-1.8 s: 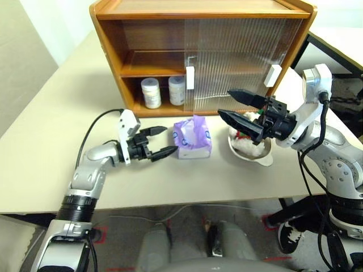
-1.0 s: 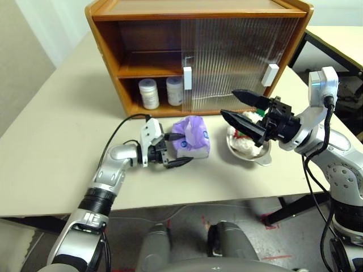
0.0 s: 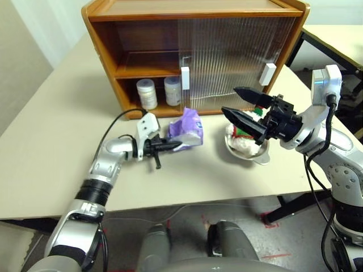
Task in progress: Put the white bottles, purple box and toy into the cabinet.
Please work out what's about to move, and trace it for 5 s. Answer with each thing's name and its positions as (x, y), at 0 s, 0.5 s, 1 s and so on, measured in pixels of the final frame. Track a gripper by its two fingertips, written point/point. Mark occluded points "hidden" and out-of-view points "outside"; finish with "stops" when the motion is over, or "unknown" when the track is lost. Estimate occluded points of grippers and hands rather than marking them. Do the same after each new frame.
purple tissue pack: (186, 130) (174, 98) (162, 65) (156, 56) (153, 54) (151, 56) (149, 56) (154, 56) (156, 56) (154, 53) (153, 51)
left gripper: (179, 141)/(183, 143) (165, 109)/(168, 112) (150, 78)/(154, 80) (147, 69)/(150, 71) (148, 67)/(151, 69) (141, 53)/(154, 72) (141, 41)/(157, 63) (159, 71)/(167, 85) (162, 75)/(165, 78) (155, 68)/(157, 69) (152, 63)/(155, 64)

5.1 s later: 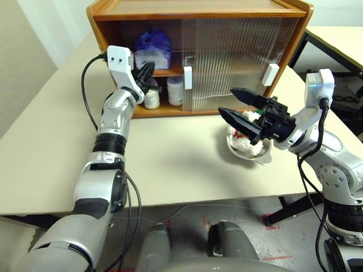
ribbed glass sliding door: (231, 63) (233, 63) (232, 63) (231, 63) (226, 62) (216, 63) (189, 64) (157, 65) stops
left gripper: (152, 62)/(155, 63) (178, 71)/(180, 74) (188, 77)/(190, 79) (200, 81)/(202, 83) (194, 78)/(197, 79) (180, 79)/(182, 80) (157, 79)/(159, 80) (132, 79)/(134, 80) (142, 78)/(147, 80) (180, 74)/(192, 85) (174, 75)/(188, 97)
right gripper: (230, 90)/(218, 109) (230, 89)/(218, 108) (236, 91)/(223, 109) (241, 92)/(227, 109) (241, 92)/(227, 109) (241, 92)/(227, 109) (239, 90)/(226, 108) (235, 88)/(223, 106) (232, 87)/(220, 105) (235, 87)/(223, 104) (254, 83)/(238, 97)

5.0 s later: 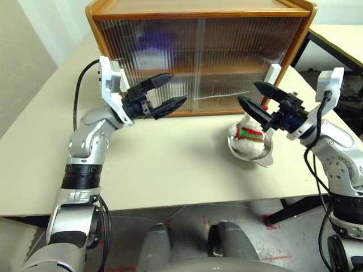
purple tissue pack: (152, 51) (149, 51) (152, 50) (151, 50) (149, 50) (147, 50) stops
ribbed glass sliding door: (241, 62) (238, 62) (241, 62) (240, 62) (236, 62) (230, 61) (226, 62) (210, 62) (200, 63) (189, 64) (181, 64)
left gripper: (174, 75)/(188, 97) (173, 76)/(185, 99) (166, 73)/(180, 92) (167, 71)/(181, 91) (167, 70)/(182, 91) stops
right gripper: (254, 83)/(238, 97) (286, 91)/(280, 95) (283, 79)/(281, 80) (280, 77)/(278, 79) (273, 73)/(271, 75) (269, 70)/(267, 72) (267, 68)/(264, 71) (253, 69)/(251, 71) (248, 64)/(246, 66) (243, 58)/(241, 61) (237, 58)/(234, 61)

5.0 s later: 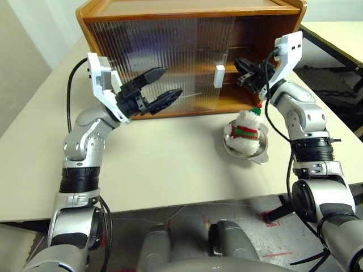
ribbed glass sliding door: (181, 64) (170, 64) (158, 65) (159, 64) (156, 65) (154, 65) (154, 65) (159, 64) stops
white plush snowman toy: (244, 132) (244, 132) (245, 133) (246, 133) (244, 132) (244, 132) (244, 132) (246, 133) (251, 110) (252, 68) (247, 46)
right gripper: (237, 58)/(234, 61) (220, 67)/(218, 69) (210, 70)/(208, 72) (230, 67)/(227, 69) (254, 101)/(239, 110) (262, 118)/(244, 128) (263, 127)/(246, 133) (249, 127)/(241, 130) (253, 104)/(248, 106) (255, 61)/(250, 63) (251, 37)/(245, 40)

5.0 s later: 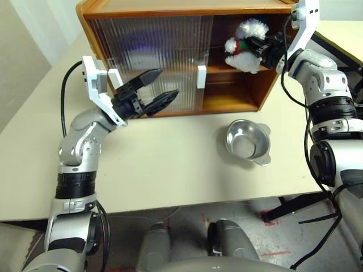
purple tissue pack: (146, 49) (148, 49) (155, 49) (162, 49) (169, 48) (164, 48) (152, 49) (139, 51) stops
ribbed glass sliding door: (151, 64) (153, 64) (161, 64) (167, 63) (173, 63) (169, 63) (157, 64) (144, 66) stops
ribbed glass sliding door: (159, 63) (161, 63) (168, 63) (175, 63) (181, 63) (177, 63) (165, 64) (152, 66) stops
white plush snowman toy: (247, 46) (245, 47) (246, 46) (247, 46) (249, 44) (243, 43) (230, 41) (216, 41) stops
steel bowl: (248, 141) (249, 142) (254, 143) (259, 145) (264, 147) (261, 147) (253, 144) (244, 140) stops
left gripper: (162, 70)/(179, 91) (158, 76)/(175, 95) (155, 81)/(173, 100) (149, 82)/(168, 100) (147, 82)/(167, 100) (157, 79)/(176, 98) (169, 78)/(184, 97) (178, 77)/(192, 97) (180, 77)/(193, 97) (179, 76)/(192, 96) (176, 75)/(189, 95)
right gripper: (251, 37)/(245, 40) (249, 39)/(243, 42) (251, 39)/(245, 41) (251, 40)/(246, 42) (256, 39)/(240, 47) (270, 47)/(247, 57) (277, 69)/(258, 78) (276, 105)/(274, 109) (286, 130)/(284, 142) (269, 144)/(266, 159) (264, 147)/(259, 164)

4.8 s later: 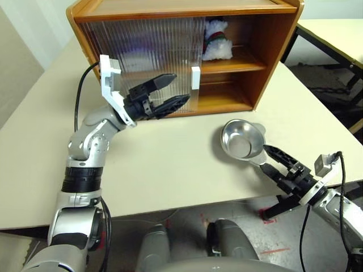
right gripper: (263, 146)/(259, 164) (265, 148)/(257, 164) (267, 148)/(257, 163) (265, 143)/(258, 160) (259, 143)/(253, 160) (254, 148)/(249, 165) (256, 137)/(253, 154) (262, 133)/(260, 150) (262, 144)/(259, 160) (259, 147)/(255, 163) (252, 144)/(249, 162)

